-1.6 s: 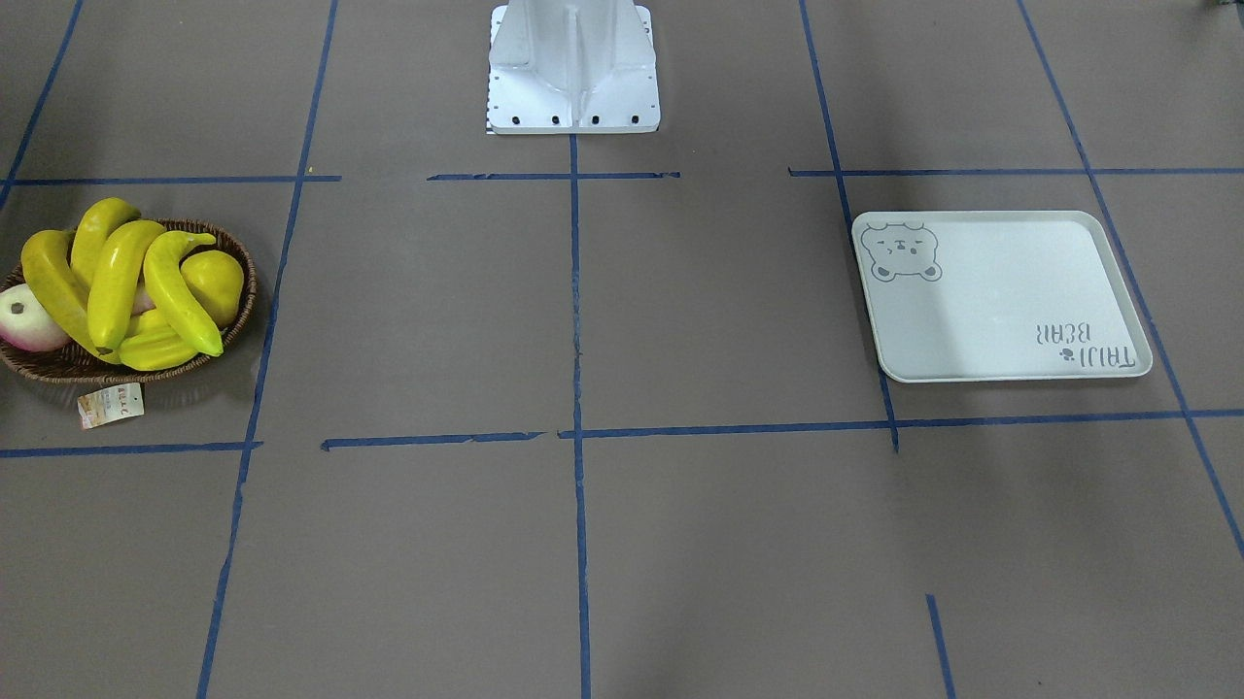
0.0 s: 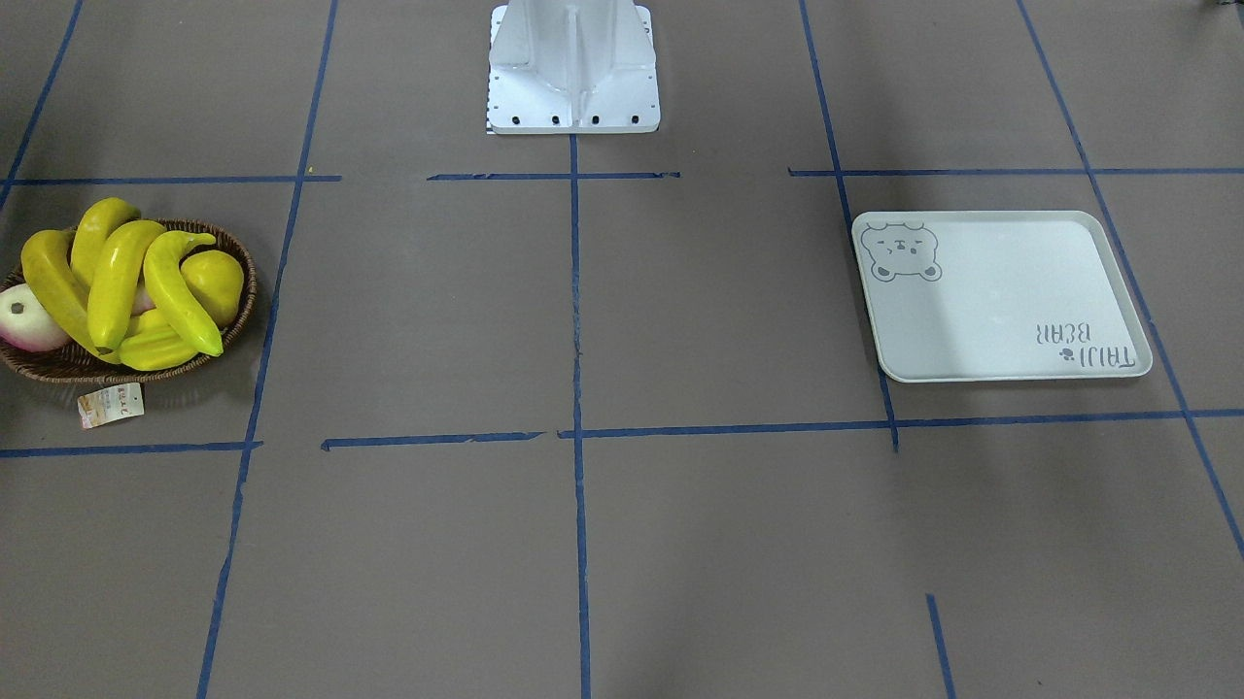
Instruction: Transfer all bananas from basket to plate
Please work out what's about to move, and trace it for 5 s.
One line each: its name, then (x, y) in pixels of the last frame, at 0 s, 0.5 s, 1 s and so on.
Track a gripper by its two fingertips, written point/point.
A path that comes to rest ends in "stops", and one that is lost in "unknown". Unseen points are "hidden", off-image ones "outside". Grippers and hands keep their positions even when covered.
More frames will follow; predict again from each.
robot's right gripper: outside outside outside (45, 220)/outside (62, 235)/outside (64, 241)/(10, 264) (72, 247)/(25, 266) (68, 251)/(42, 263) outside outside (149, 307)/(121, 321)

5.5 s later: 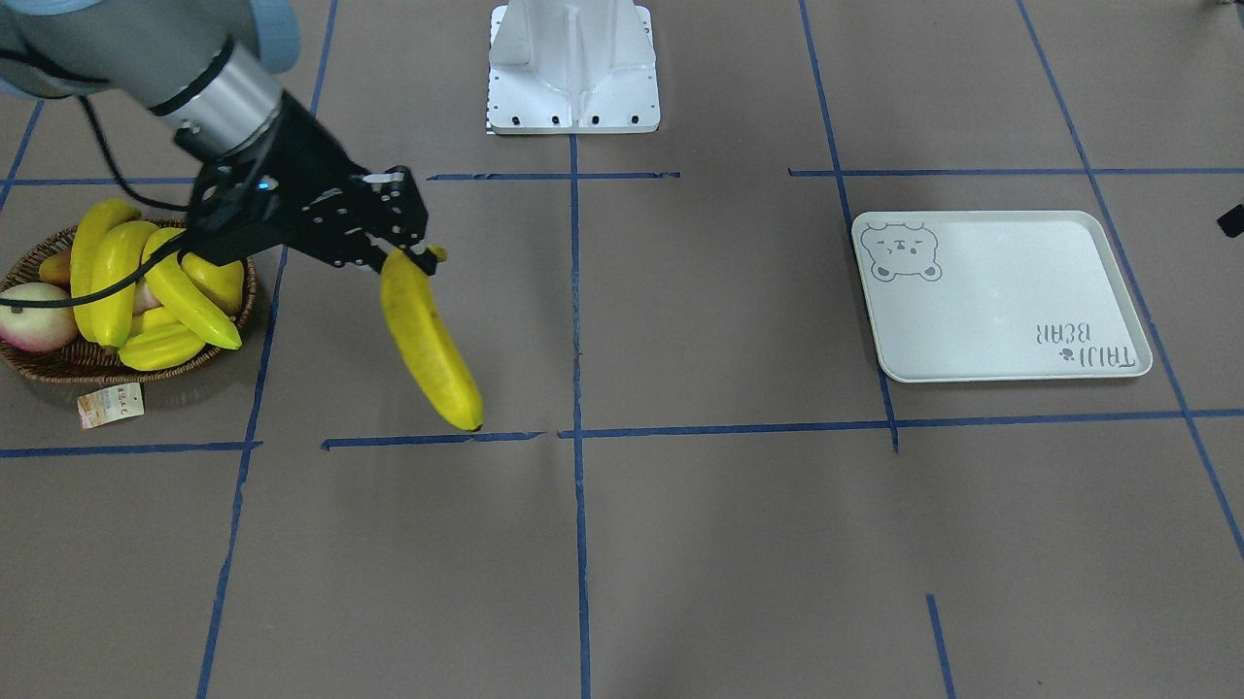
dark yellow banana: (428, 340) (506, 297) (584, 253) (650, 216) (653, 208) (657, 200) (658, 195) (686, 203) (820, 235) (954, 266) (1043, 285)
robot's left gripper: outside/(1226, 231) (1074, 256)/(1026, 245) (842, 223)/(791, 213) (728, 206)/(674, 197) (685, 196)/(629, 187) (672, 204)/(620, 197) (651, 206)/(628, 202) (653, 210)/(634, 207) (768, 266)/(750, 269) (973, 294)/(954, 299) (1055, 302)/(1037, 309)
robot's right gripper: (429, 270)/(399, 280) (568, 209)/(539, 220) (628, 172)/(599, 185) (648, 153)/(619, 168) (656, 144)/(626, 160) (654, 131)/(625, 148) (655, 128)/(625, 146) (672, 79)/(601, 128) (627, 64)/(558, 114) (608, 79)/(539, 125) (606, 84)/(537, 129)

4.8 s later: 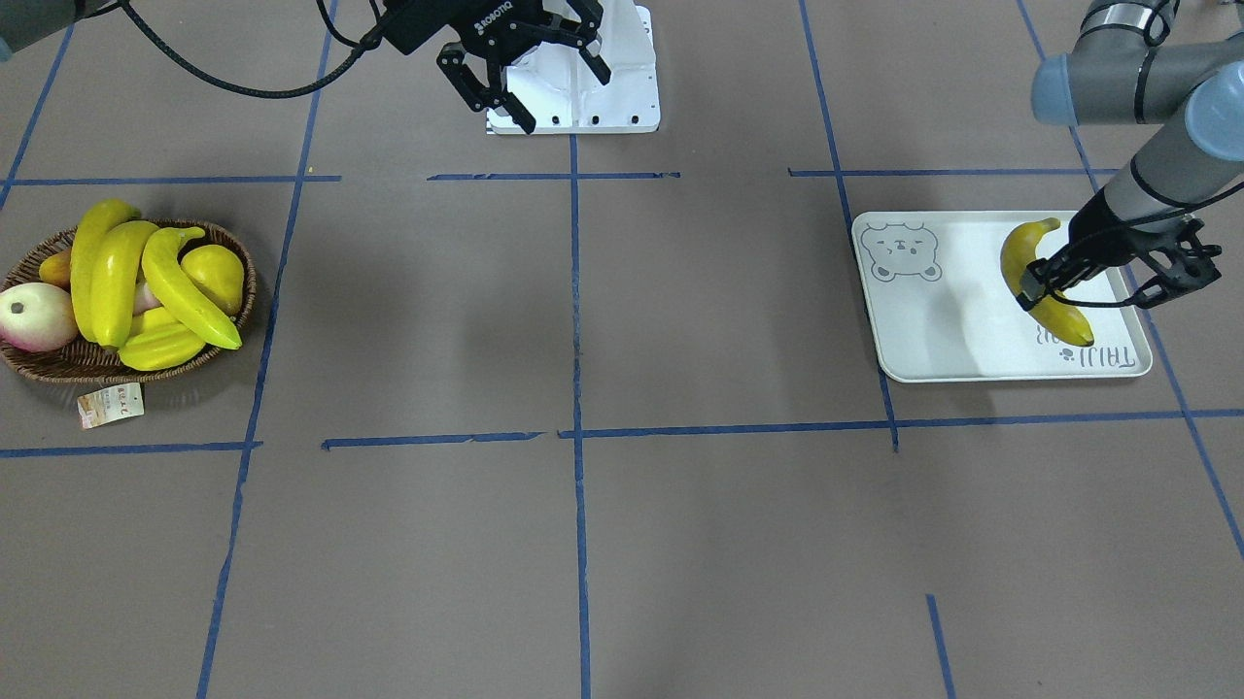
dark yellow banana: (1036, 285) (1054, 283) (1067, 283) (1068, 290) stops
robot's left gripper: (1039, 299)/(1020, 305) (1067, 300)/(1049, 308) (1082, 296)/(1059, 307) (1110, 292)/(1055, 312) (1111, 287)/(1052, 301) (1091, 272)/(1032, 283) (1072, 264)/(1016, 275) stops
robot's right gripper: (606, 83)/(537, 128) (605, 85)/(536, 130) (605, 85)/(536, 130) (584, 102)/(514, 144) (434, 134)/(361, 163) (244, 144)/(161, 167) (142, 166)/(59, 188) (120, 195)/(46, 217) (120, 215)/(48, 233) (142, 228)/(78, 245) (141, 237)/(89, 251)

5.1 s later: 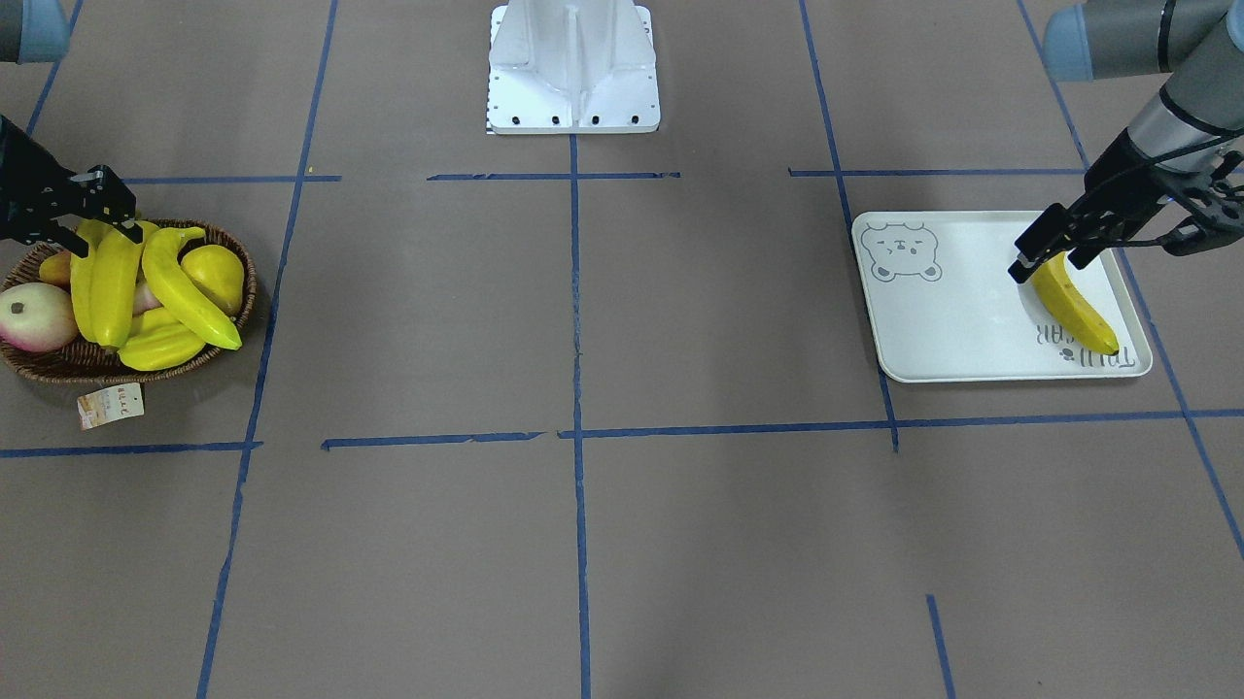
thick yellow banana: (117, 278) (116, 278) (115, 278) (115, 278) (86, 251) (55, 220) (32, 193) (142, 211) (251, 229) (377, 237) (540, 215)
robot's left gripper: (1070, 266)/(1015, 278) (1071, 267)/(1015, 279) (1071, 267)/(1015, 280) (1070, 267)/(1015, 280) (1068, 268)/(1013, 281) (1067, 269)/(1012, 281) (1067, 268)/(1011, 280) (1065, 269)/(1010, 281) (1035, 279)/(978, 289) (963, 287)/(905, 289) (839, 263)/(791, 249)
robot's right gripper: (141, 239)/(91, 253) (142, 246)/(92, 259) (140, 248)/(97, 260) (137, 248)/(107, 256) (106, 236)/(77, 245) (72, 208)/(44, 218) (42, 165)/(10, 175) (38, 176)/(0, 185) (193, 182)/(152, 194) (402, 197)/(368, 214) (555, 173)/(525, 191)

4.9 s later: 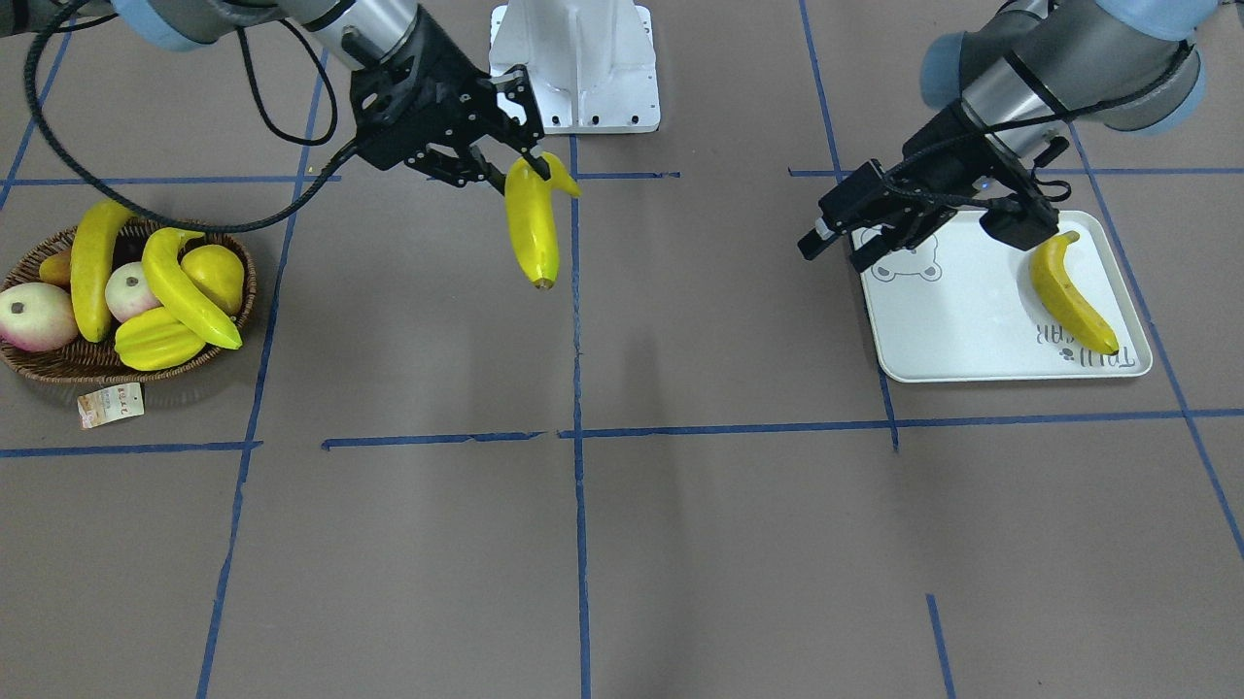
thick yellow banana: (535, 217) (583, 195) (618, 176) (626, 169) (634, 161) (642, 167) (697, 199) (825, 257) (899, 261) (973, 265) (1019, 270)
robot's left gripper: (855, 268)/(807, 256) (733, 222)/(683, 195) (676, 194)/(622, 160) (650, 187)/(599, 156) (627, 183)/(602, 168) (627, 184)/(605, 171) (668, 229)/(646, 223) (855, 293)/(835, 297) (987, 283)/(968, 291) (1012, 287)/(993, 297) (1029, 294)/(1004, 305)
robot's right gripper: (542, 176)/(511, 195) (615, 149)/(585, 168) (632, 132)/(602, 152) (642, 119)/(613, 139) (645, 115)/(616, 136) (661, 85)/(600, 131) (654, 69)/(585, 122) (606, 70)/(537, 124) (563, 85)/(493, 136) (556, 94)/(486, 143) (553, 99)/(483, 147)

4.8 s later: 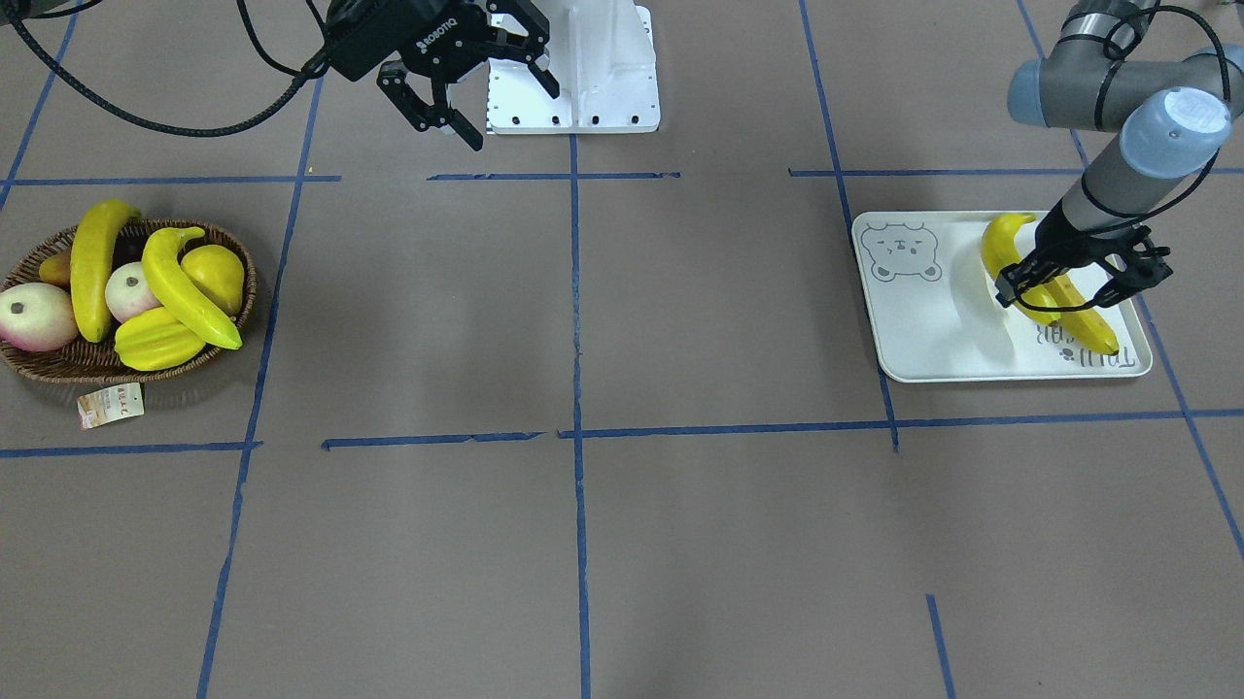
robot's left gripper: (1021, 294)/(1001, 303) (1063, 293)/(1014, 310) (1088, 288)/(1034, 306) (1072, 280)/(1015, 298) (1063, 280)/(1005, 299) stops
robot's right gripper: (555, 96)/(485, 145) (532, 110)/(461, 154) (406, 119)/(334, 148) (291, 146)/(219, 172) (217, 190)/(156, 218) (174, 226)/(114, 245) (184, 241)/(124, 258) (191, 243)/(137, 257) (193, 246)/(139, 259) (190, 250)/(155, 259) (189, 249)/(163, 256)

